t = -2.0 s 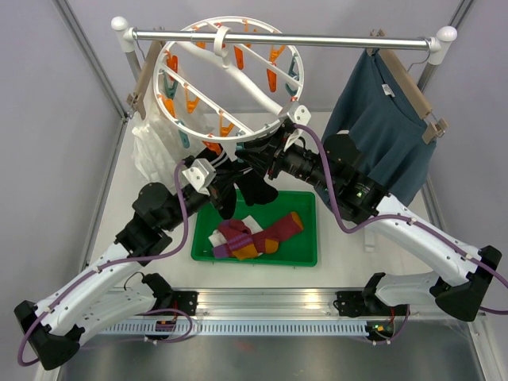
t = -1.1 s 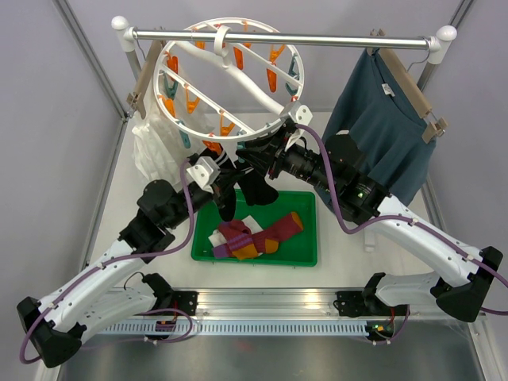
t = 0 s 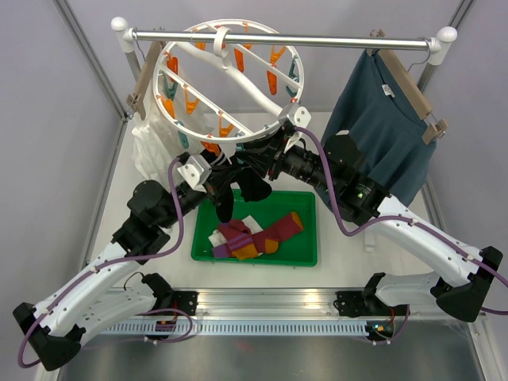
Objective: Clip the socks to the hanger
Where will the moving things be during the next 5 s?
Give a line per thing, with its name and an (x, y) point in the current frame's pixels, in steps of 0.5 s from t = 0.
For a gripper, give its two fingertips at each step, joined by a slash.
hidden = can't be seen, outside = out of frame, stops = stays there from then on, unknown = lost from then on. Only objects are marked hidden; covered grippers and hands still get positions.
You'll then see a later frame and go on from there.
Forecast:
black sock with white stripes: (252, 179) (252, 179) (252, 179) (229, 173) (206, 167) (195, 167) (198, 168) (214, 171) (230, 173) (240, 181) (230, 180)
black sock with white stripes: (217, 181) (217, 182) (216, 183) (204, 180) (190, 176) (178, 173) (180, 173) (192, 175) (204, 178) (211, 177) (202, 175)
robot's left gripper: (240, 166)/(240, 166) (240, 164)/(240, 164) (239, 164)/(239, 164) (223, 152)/(223, 152) (178, 142)/(178, 142) (163, 142)/(165, 142) (162, 146)/(167, 145) (160, 147)/(168, 147) (160, 150)/(169, 149) (162, 152)/(171, 152) (167, 155)/(176, 156)
robot's right gripper: (237, 152)/(242, 145) (236, 153)/(240, 146) (235, 154)/(240, 146) (239, 158)/(257, 139) (261, 172)/(281, 157) (269, 201)/(285, 196) (269, 230)/(284, 224) (273, 242)/(286, 236) (262, 252)/(273, 244) (242, 259)/(252, 248) (235, 257)/(244, 247)

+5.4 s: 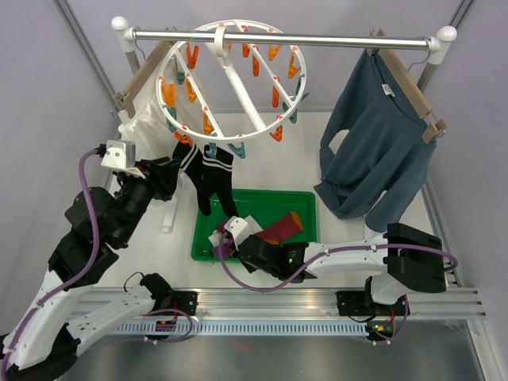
black sock with white stripes: (220, 179) (227, 177) (229, 178) (228, 178) (226, 178) (226, 178) (226, 177) (220, 175) (199, 171) (192, 168) (193, 168)
black sock with white stripes: (194, 174) (201, 175) (201, 175) (199, 175) (198, 175) (198, 175) (198, 175) (194, 173) (181, 169) (177, 165) (177, 166)
maroon sock with orange cuff: (237, 239) (235, 237) (245, 234) (256, 232) (264, 231) (260, 230) (250, 212) (236, 195) (214, 189) stops
robot's left gripper: (171, 157)/(181, 158) (198, 172)/(208, 178) (233, 194)/(241, 206) (244, 207)/(249, 220) (255, 199)/(258, 215) (269, 203)/(271, 216) (268, 200)/(268, 200) (241, 167)/(241, 167) (215, 158)/(215, 158) (211, 158)/(211, 158) (210, 158)/(210, 158)
robot's right gripper: (239, 254)/(241, 252) (244, 244)/(244, 244) (249, 228)/(249, 228) (259, 208)/(259, 208) (265, 202)/(265, 202) (261, 202)/(261, 202) (264, 190)/(280, 176) (291, 154)/(315, 143) (277, 151)/(297, 136) (261, 164)/(278, 147) (261, 157)/(279, 141)

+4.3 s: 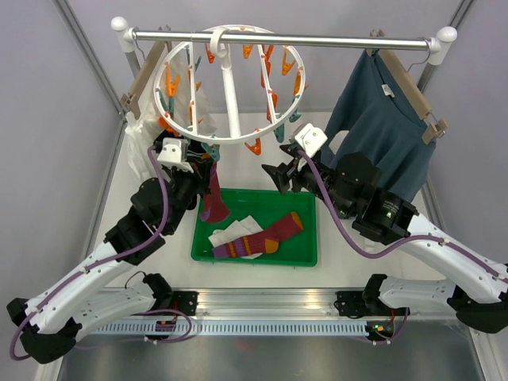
black sock with white stripes: (177, 165) (177, 166) (177, 167) (177, 167) (177, 167) (176, 164) (174, 159) (172, 155) stops
maroon sock with orange cuff: (213, 190) (213, 190) (213, 190) (213, 190) (213, 190) (219, 191) (229, 194) (236, 192) (241, 195) (241, 193) (241, 190)
robot's left gripper: (211, 158)/(211, 158) (211, 158)/(211, 158) (211, 158)/(211, 158) (212, 158)/(212, 158) (212, 158)/(212, 158) (220, 163)/(220, 163) (237, 183)/(237, 183) (238, 172)/(238, 172) (243, 172)/(243, 172) (243, 171)/(243, 171) (240, 164)/(240, 164)
robot's right gripper: (264, 164)/(281, 146) (261, 159)/(279, 143) (253, 157)/(273, 139) (246, 151)/(268, 134) (250, 141)/(264, 132) (253, 138)/(256, 135) (248, 142)/(252, 139) (247, 143)/(250, 141) (247, 142)/(250, 140) (243, 143)/(246, 141) (242, 143)/(246, 141)

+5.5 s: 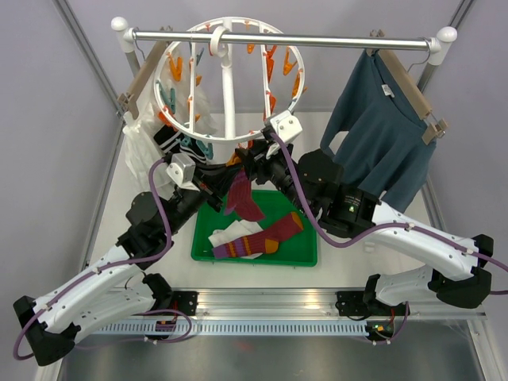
black sock with white stripes: (193, 165) (191, 165) (178, 159) (185, 148) (187, 151) (187, 151) (187, 151) (187, 151) (186, 154) (179, 159) (191, 165)
black sock with white stripes: (174, 155) (174, 156) (166, 143) (176, 128) (177, 129) (177, 129) (177, 129) (177, 129) (175, 134) (173, 142) (177, 151)
maroon sock with orange cuff: (242, 190) (229, 180) (199, 174) (183, 173) (189, 174) (188, 175) (188, 175) (188, 175) (189, 177) (205, 176) (236, 183)
maroon sock with purple cuff: (261, 239) (261, 239) (261, 239) (261, 239) (261, 239) (261, 239) (261, 239) (261, 239) (253, 236) (256, 225) (256, 215)
robot's left gripper: (241, 162)/(241, 162) (225, 155)/(225, 155) (180, 144)/(180, 144) (168, 147)/(168, 147) (172, 147)/(172, 147) (173, 147)/(173, 147) (172, 147)/(172, 147) (172, 146)/(172, 146) (174, 147)/(176, 147) (176, 158)/(187, 159) (169, 165)/(194, 178)
robot's right gripper: (237, 148)/(250, 141) (248, 161)/(272, 148) (254, 196)/(274, 183) (241, 236)/(254, 222) (224, 265)/(232, 246) (215, 262)/(223, 244) (213, 259)/(218, 247) (217, 252)/(217, 252) (230, 222)/(230, 222) (244, 201)/(244, 201) (254, 191)/(254, 191)

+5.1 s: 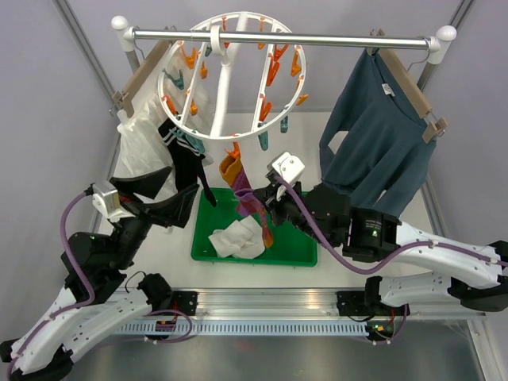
black sock with white stripes: (177, 152) (175, 153) (175, 151) (175, 151) (175, 151) (175, 151) (172, 145) stops
maroon sock with orange cuff: (240, 183) (241, 179) (238, 182) (238, 181) (238, 179) (234, 172) (214, 170) (207, 171) stops
maroon sock with purple cuff: (256, 214) (269, 219) (277, 224) (269, 224) (263, 208) (253, 176) (226, 178) (221, 178) (219, 174) stops
robot's left gripper: (173, 166)/(197, 181) (228, 184)/(240, 212) (252, 186)/(259, 214) (257, 194)/(258, 198) (264, 184)/(264, 184) (243, 154)/(243, 154) (216, 150)/(216, 150) (208, 148)/(208, 148) (205, 146)/(205, 146) stops
robot's right gripper: (255, 191)/(255, 191) (276, 188)/(276, 188) (272, 194)/(272, 194) (268, 192)/(268, 192) (266, 190)/(291, 163) (268, 170)/(298, 150) (276, 157)/(296, 143) (262, 161)/(278, 145) (259, 150)/(276, 134) (254, 149)/(270, 132) (252, 146)/(266, 129)

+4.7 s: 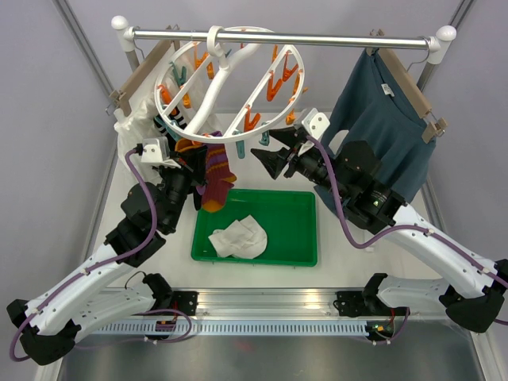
maroon sock with orange cuff: (203, 171) (203, 171) (209, 174) (219, 178) (216, 178) (211, 182) (215, 186) (216, 187) (217, 182) (214, 179) (211, 178)
maroon sock with purple cuff: (217, 173) (217, 173) (226, 181) (241, 193) (253, 194) (255, 189) (258, 189) (258, 189) (257, 186) (249, 181) (240, 176)
robot's left gripper: (204, 146)/(204, 146) (204, 146)/(204, 146) (210, 149)/(210, 149) (239, 172)/(239, 172) (248, 169)/(248, 169) (250, 163)/(250, 163) (252, 163)/(252, 163) (253, 162)/(253, 162) (252, 159)/(252, 159) (247, 155)/(247, 155) (221, 145)/(221, 145)
robot's right gripper: (253, 148)/(268, 131) (253, 144)/(266, 129) (256, 139)/(261, 134) (254, 140)/(259, 135) (255, 142)/(260, 137) (255, 143)/(260, 138) (255, 142)/(260, 137) (255, 143)/(260, 138) (255, 143)/(260, 137) (253, 145)/(260, 137) (264, 161)/(280, 145)

